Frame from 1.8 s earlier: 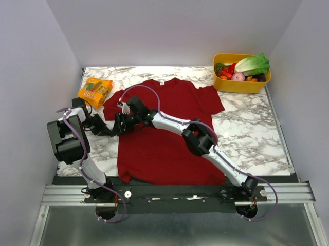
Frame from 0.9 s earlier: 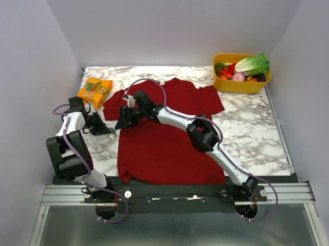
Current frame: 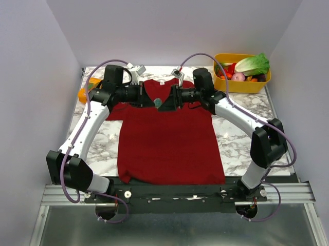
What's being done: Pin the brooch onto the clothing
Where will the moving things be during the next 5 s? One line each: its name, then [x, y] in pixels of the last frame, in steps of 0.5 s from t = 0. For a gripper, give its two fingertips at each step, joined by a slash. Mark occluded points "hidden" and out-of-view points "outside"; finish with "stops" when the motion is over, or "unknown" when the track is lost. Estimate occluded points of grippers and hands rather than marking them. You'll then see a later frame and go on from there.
small round brooch: [158, 103] [163, 108] [165, 111] [169, 104] hidden hidden hidden [175, 141] stops
robot's left gripper: [154, 104]/[154, 104] [161, 109]/[161, 109] [161, 112]/[161, 112] [153, 104]/[167, 111] [145, 109]/[160, 114] [132, 110]/[148, 112] [135, 113]/[150, 115] [160, 130]/[171, 130] [165, 137]/[173, 136] stops
robot's right gripper: [159, 110]/[162, 107] [163, 110]/[165, 108] [164, 111]/[164, 111] [167, 103]/[167, 103] [177, 130]/[177, 130] [175, 141]/[179, 138] [166, 137]/[177, 131] [175, 139]/[183, 137] [170, 139]/[176, 137] [175, 140]/[176, 140] [177, 140]/[177, 140]

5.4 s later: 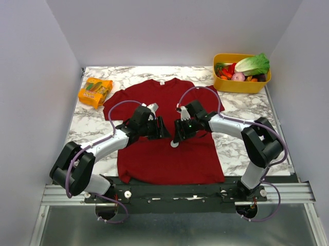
small round brooch: [175, 143] [174, 143] [173, 135] [181, 110] [190, 94] [192, 93] [191, 94] [189, 95] [180, 100] [176, 102] [175, 102]
robot's left gripper: [163, 136]/[171, 135] [163, 137]/[170, 136] [163, 134]/[170, 134] [164, 96]/[171, 98] [174, 93]/[179, 96] [183, 95]/[186, 98] [187, 93]/[188, 94] [188, 95]/[188, 95] [176, 100]/[176, 100] [172, 102]/[172, 102] [173, 103]/[173, 103]
robot's right gripper: [174, 142]/[180, 140] [176, 141]/[176, 141] [175, 134]/[175, 134] [183, 105]/[183, 105] [201, 92]/[201, 92] [198, 93]/[198, 93] [197, 93]/[197, 93] [192, 96]/[198, 91] [177, 100]/[184, 92] [177, 106]/[180, 98] [177, 103]/[178, 101]

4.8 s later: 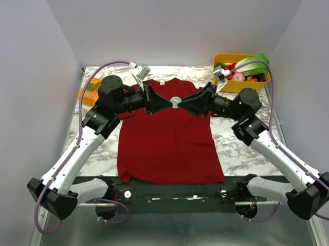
small round brooch: [175, 102] [175, 102] [173, 101] [173, 103] [174, 105] [174, 102] [174, 99] [170, 94] [159, 84] hidden hidden
robot's left gripper: [172, 103]/[172, 103] [173, 102]/[173, 102] [171, 102]/[171, 102] [169, 102]/[169, 102] [171, 105]/[171, 105] [173, 104]/[173, 104] [174, 99]/[174, 99] [168, 95]/[168, 95] [156, 85]/[156, 85] [146, 93]/[146, 93] [140, 95]/[140, 95]
robot's right gripper: [178, 104]/[179, 100] [177, 102]/[177, 102] [175, 101]/[175, 101] [172, 101]/[172, 101] [175, 105]/[175, 105] [176, 108]/[177, 105] [181, 116]/[187, 104] [184, 112]/[194, 98] [188, 106]/[201, 100] [199, 116]/[210, 117] [199, 119]/[210, 120]

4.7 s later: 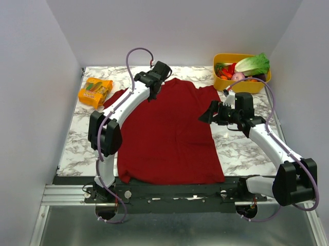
red T-shirt: [168, 131] [168, 131] [168, 131] [168, 131] [168, 131] [168, 132] [170, 133] [171, 133] [172, 133] [173, 134] [175, 135]
robot's left gripper: [143, 97]/[143, 97] [139, 96]/[139, 96] [139, 102]/[139, 102] [138, 101]/[138, 101] [137, 106]/[137, 106] [145, 108]/[145, 108] [154, 105]/[154, 105] [152, 104]/[152, 104] [151, 101]/[151, 101] [152, 98]/[152, 98] [156, 96]/[156, 96]
robot's right gripper: [199, 118]/[211, 119] [199, 120]/[210, 121] [197, 122]/[208, 123] [197, 122]/[208, 124] [197, 123]/[208, 124] [197, 122]/[208, 124] [198, 122]/[209, 123] [197, 122]/[207, 123] [196, 121]/[206, 122] [190, 117]/[200, 117] [179, 105]/[186, 105]

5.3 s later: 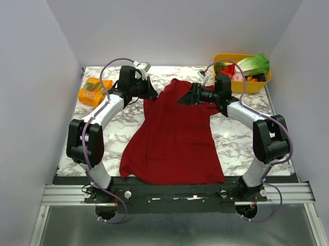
small round brooch: [159, 93] [163, 89] [164, 88] [165, 91] stops
robot's left gripper: [157, 94]/[157, 94] [160, 90]/[160, 90] [161, 89]/[161, 89] [162, 92]/[162, 92] stops
robot's right gripper: [177, 102]/[183, 101] [169, 101]/[174, 99] [171, 98]/[177, 94] [169, 96]/[172, 90] [169, 98]/[169, 93] [166, 97]/[166, 96] stops

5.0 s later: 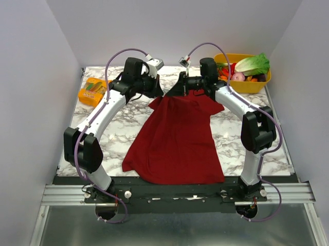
small round brooch: [165, 93] [165, 94] [163, 95] [161, 96] [158, 96] [156, 97] [153, 97] [151, 96] [135, 84] hidden hidden
red T-shirt: [177, 139] [177, 139] [177, 140] [177, 140] [176, 140] [175, 140] [174, 140] [174, 139] [167, 135] [163, 133] [161, 133]
robot's left gripper: [164, 93]/[164, 93] [164, 95]/[164, 95] [162, 96]/[162, 96] [159, 97]/[159, 97] [156, 97]/[156, 97] [154, 97]/[154, 97] [150, 99]/[150, 99] [148, 97]/[148, 97] [133, 85]/[133, 85] [128, 88]/[128, 88] [133, 89]/[149, 90]
robot's right gripper: [166, 95]/[166, 95] [166, 96]/[166, 96] [164, 97]/[164, 97] [163, 98]/[163, 98] [160, 97]/[161, 97] [159, 97]/[160, 96] [162, 95]/[170, 92] [166, 97]/[175, 92] [177, 113]/[189, 110] [185, 125]/[197, 123] [190, 133]/[203, 130]

